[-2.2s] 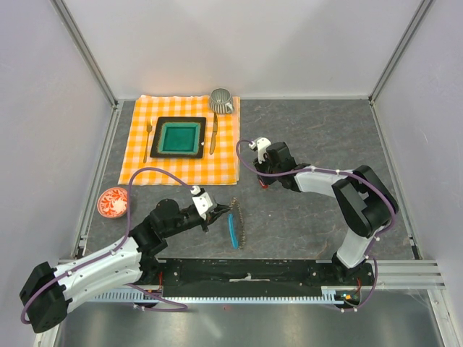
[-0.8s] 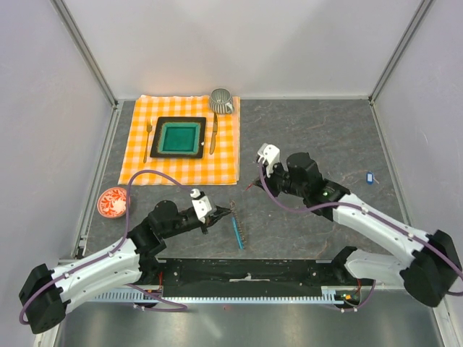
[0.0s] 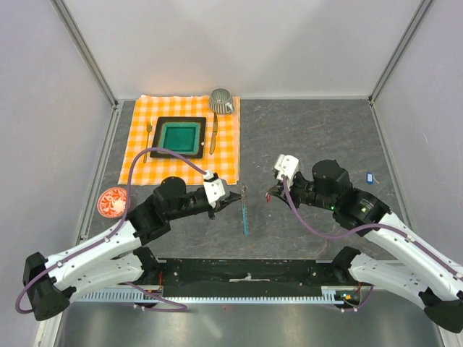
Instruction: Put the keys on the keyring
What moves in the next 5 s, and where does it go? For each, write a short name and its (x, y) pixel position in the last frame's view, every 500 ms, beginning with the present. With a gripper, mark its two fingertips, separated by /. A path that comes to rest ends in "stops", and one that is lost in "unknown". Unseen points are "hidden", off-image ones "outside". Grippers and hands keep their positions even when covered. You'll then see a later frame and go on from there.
large keyring with blue handle: (245, 210) (239, 204) (238, 210) (248, 210) (244, 213) (246, 212) (247, 216) (247, 220) (243, 226) stops
key with red tag: (268, 196) (267, 197) (260, 197) (257, 201) (256, 204) (255, 207) (256, 208) (258, 211) (258, 215) (256, 216) (254, 216)
robot's left gripper: (241, 196)/(241, 196) (240, 192)/(240, 192) (238, 195)/(238, 195) (242, 199)/(242, 199) (243, 200)/(243, 200) (244, 201)/(244, 201) (244, 203)/(244, 203) (243, 209)/(243, 209) (244, 213)/(244, 213) stops
robot's right gripper: (270, 190)/(270, 190) (269, 192)/(269, 192) (261, 192)/(261, 192) (259, 196)/(259, 196) (256, 200)/(256, 200) (255, 202)/(255, 202) (255, 202)/(255, 202) (260, 207)/(260, 207) (260, 213)/(260, 213) (257, 212)/(257, 212) (255, 213)/(255, 213)

